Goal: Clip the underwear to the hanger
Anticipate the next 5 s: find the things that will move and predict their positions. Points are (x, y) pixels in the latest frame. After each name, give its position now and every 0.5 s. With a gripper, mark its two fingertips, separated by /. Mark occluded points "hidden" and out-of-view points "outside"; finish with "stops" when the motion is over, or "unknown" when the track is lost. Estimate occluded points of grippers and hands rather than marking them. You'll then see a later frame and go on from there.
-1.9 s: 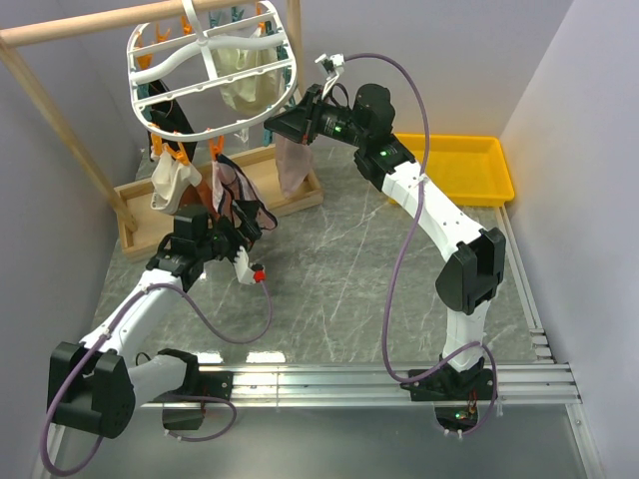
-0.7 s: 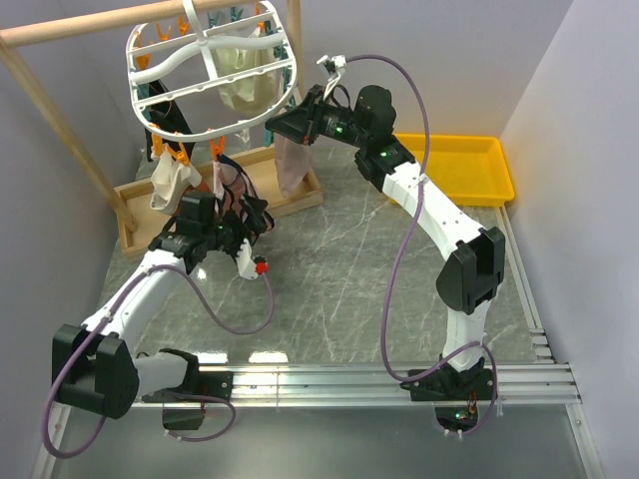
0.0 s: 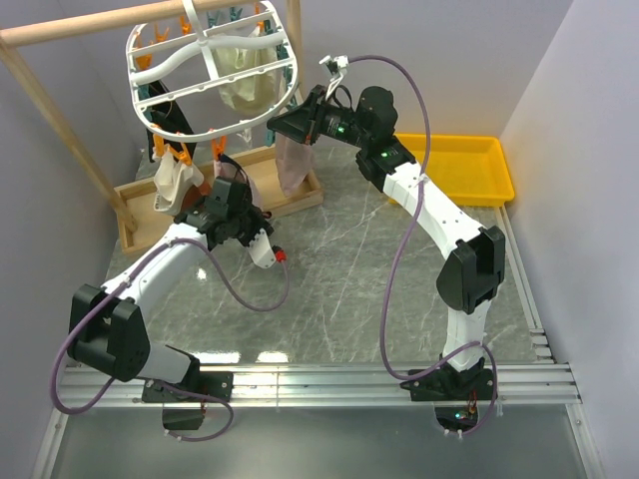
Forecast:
pink underwear with dark trim: (241, 192) (246, 192) (250, 191) (253, 189) (255, 187) stops
robot's left gripper: (260, 212)/(258, 215) (272, 195)/(272, 195) (268, 202)/(268, 202) (261, 165)/(261, 165) (267, 164)/(267, 164) (268, 156)/(268, 156) stops

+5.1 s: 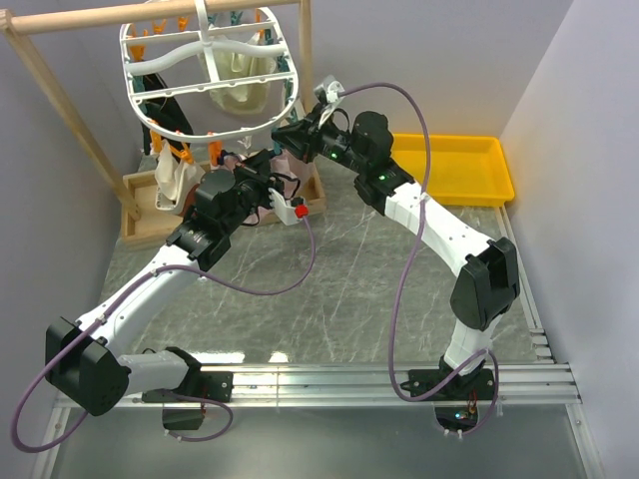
white oval clip hanger: (209, 73) (211, 73) (212, 73) (213, 73) (214, 74) (215, 74) (217, 74) (222, 74) stops
robot's left gripper: (268, 152)/(268, 152) (267, 150)/(267, 150) (268, 149)/(268, 149) (267, 145)/(267, 145) (264, 141)/(264, 141) (258, 136)/(258, 136) (251, 147)/(251, 147) (246, 153)/(246, 153) (257, 163)/(257, 163) (265, 153)/(265, 153) (267, 149)/(267, 149)

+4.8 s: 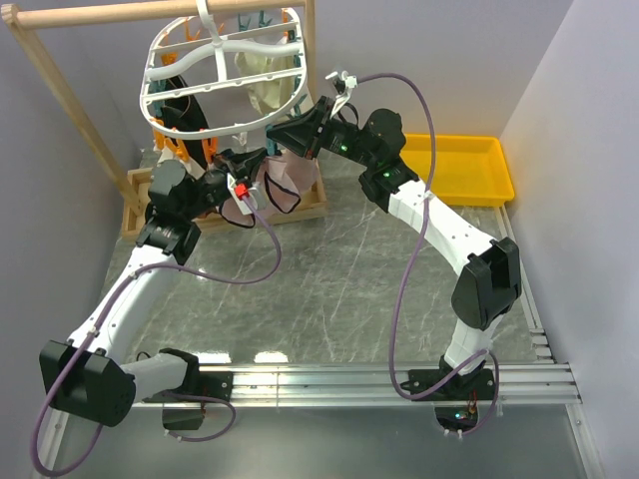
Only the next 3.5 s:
robot's left gripper: (267, 151)/(267, 151) (268, 146)/(268, 146) (268, 146)/(268, 146) (268, 146)/(268, 146) (268, 144)/(268, 144) (265, 153)/(268, 159) (252, 163)/(264, 204) (220, 199)/(246, 235)
robot's right gripper: (267, 132)/(268, 130) (268, 134)/(269, 132) (268, 135)/(269, 132) (266, 138)/(270, 132) (264, 143)/(271, 130) (268, 150)/(281, 131) (283, 171)/(297, 150) (325, 190)/(345, 167)

